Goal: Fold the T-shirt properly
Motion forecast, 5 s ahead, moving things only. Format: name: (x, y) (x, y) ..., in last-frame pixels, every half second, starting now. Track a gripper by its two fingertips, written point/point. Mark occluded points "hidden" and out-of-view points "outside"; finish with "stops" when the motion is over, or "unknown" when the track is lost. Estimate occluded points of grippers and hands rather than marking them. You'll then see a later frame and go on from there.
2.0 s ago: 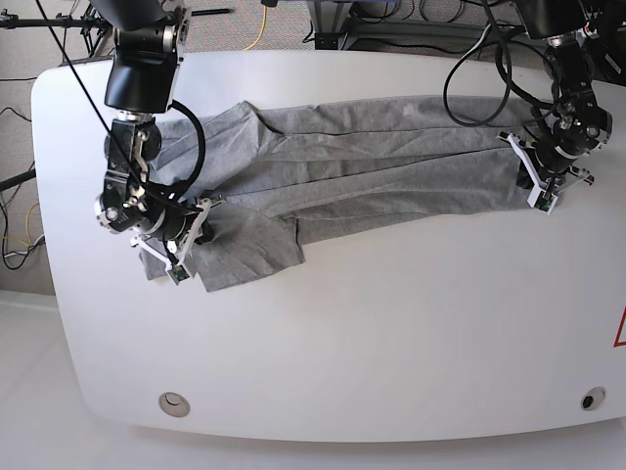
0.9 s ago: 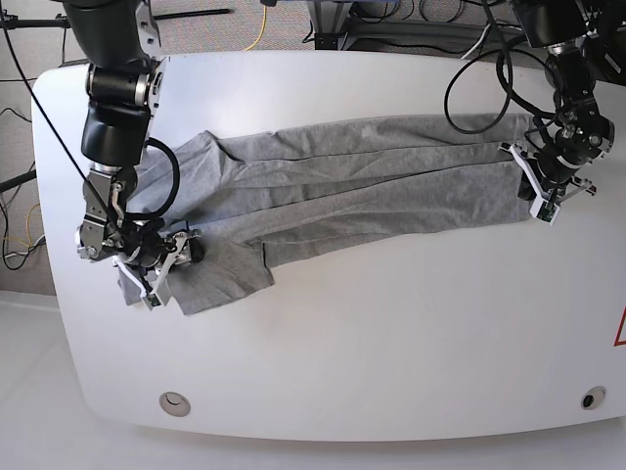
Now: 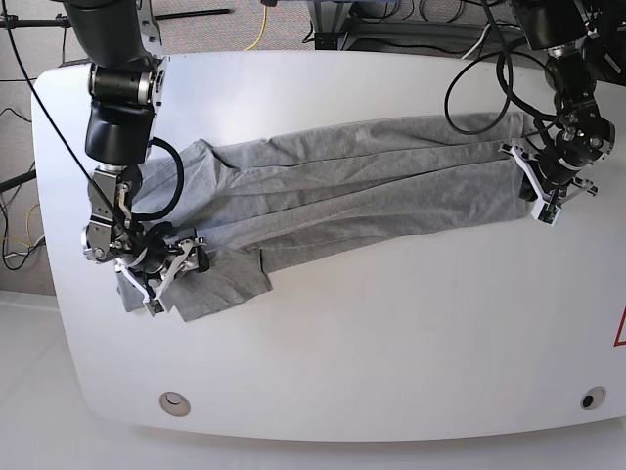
robot's left gripper: (526, 201)/(525, 200) (513, 192)/(512, 192) (534, 198)/(533, 198) (539, 207)/(538, 206) (542, 204)/(541, 204) (546, 199)/(544, 198) stops
robot's right gripper: (205, 269)/(177, 277) (226, 249)/(199, 256) (212, 258)/(182, 269) (205, 291)/(174, 302) (218, 302)/(190, 308) (221, 317)/(192, 323) (220, 311)/(192, 318) (201, 320)/(172, 325) (203, 309)/(174, 314) (208, 298)/(180, 302) (195, 299)/(192, 299)

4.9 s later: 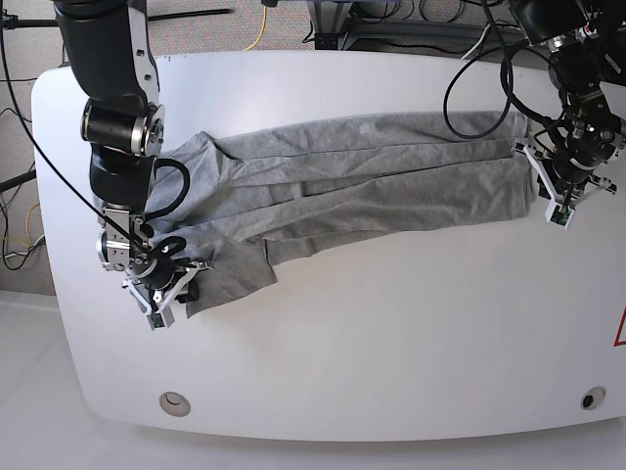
grey T-shirt: (295, 199) (295, 200) (295, 202) (290, 200) (286, 196) (283, 193) (281, 190) (274, 186) stops
robot's right gripper: (198, 299)/(189, 300) (194, 300)/(192, 300) (189, 310)/(187, 311) (174, 300)/(172, 301) (158, 287)/(156, 287) (155, 269)/(153, 270) (154, 252)/(152, 253) (136, 248)/(134, 249) (132, 255)/(130, 256) (144, 263)/(142, 264) (162, 259)/(140, 268)

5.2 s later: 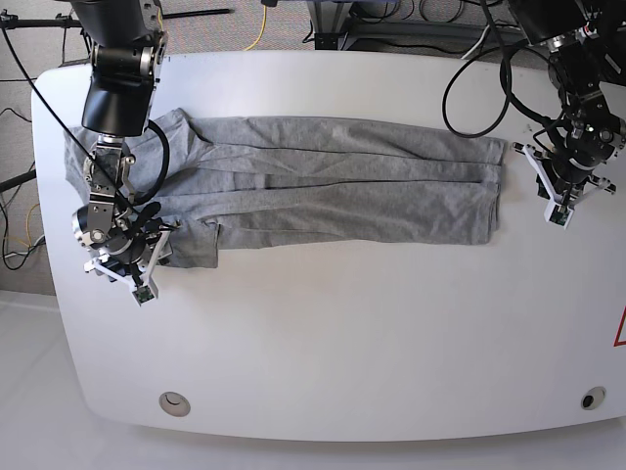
robot's left gripper: (544, 199)/(543, 198) (544, 199)/(543, 198) (544, 199)/(543, 198) (543, 198)/(542, 198) (542, 198)/(541, 198) (537, 197)/(536, 197) (537, 197)/(536, 197) (535, 197)/(533, 197) (531, 198)/(530, 198) (531, 198)/(530, 197) (542, 197)/(541, 196)
robot's right gripper: (163, 262)/(140, 271) (166, 256)/(150, 262) (159, 259)/(158, 259) (142, 264)/(142, 264) (127, 260)/(127, 260) (121, 242)/(120, 243) (95, 203)/(94, 203) (104, 173)/(103, 174) (102, 179)/(98, 180) (109, 199)/(56, 213) (154, 200)/(109, 219)

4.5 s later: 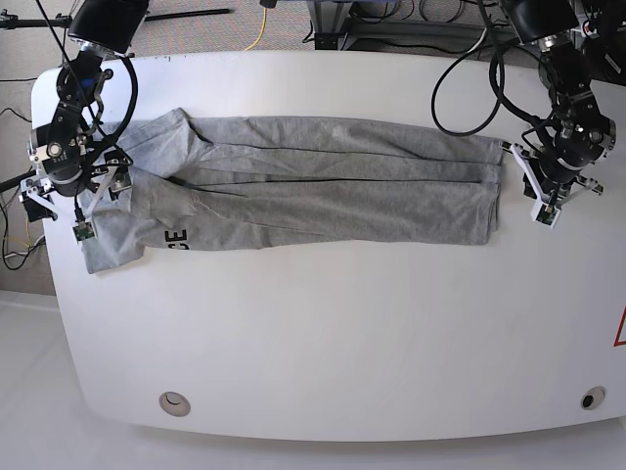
robot's left gripper: (531, 198)/(530, 197) (542, 197)/(541, 196) (541, 207)/(539, 207) (551, 206)/(536, 203) (590, 214)/(556, 211) (554, 200)/(522, 200) (562, 229)/(529, 230) (546, 247)/(514, 250) (532, 227)/(500, 230) (508, 206)/(478, 210) (496, 209)/(466, 212)
robot's right gripper: (109, 199)/(56, 213) (154, 200)/(109, 219) (143, 204)/(142, 204) (144, 199)/(143, 199) (145, 199)/(144, 200) (149, 192)/(148, 192) stops

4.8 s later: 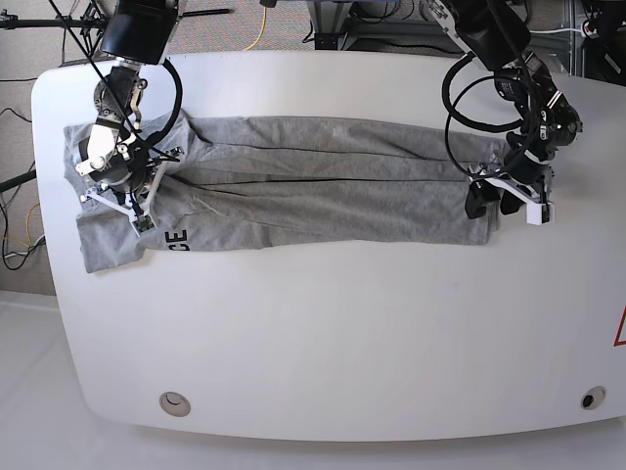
grey T-shirt: (272, 183) (277, 181) (282, 180) (285, 186) (272, 193) (249, 194) (228, 193) (215, 193) stops
robot's left gripper: (504, 209)/(475, 213) (461, 203)/(456, 203) (468, 197)/(463, 196) (475, 233)/(470, 232) (450, 252)/(445, 251) (362, 268)/(357, 266) (300, 237)/(297, 234) (254, 221)/(251, 218) (247, 218)/(244, 215) (246, 244)/(232, 231) (248, 257)/(221, 234)

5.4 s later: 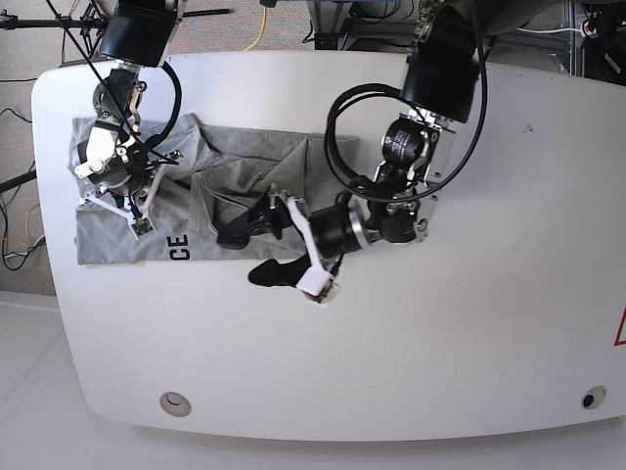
robot's left gripper: (254, 280)/(227, 248) (307, 259)/(285, 235) (296, 236)/(296, 236) (295, 238)/(293, 236) (302, 244)/(280, 217) (297, 228)/(275, 202) (287, 219)/(270, 199) (276, 218)/(275, 217) (238, 211)/(237, 210) (213, 177)/(212, 176) (206, 157)/(205, 156)

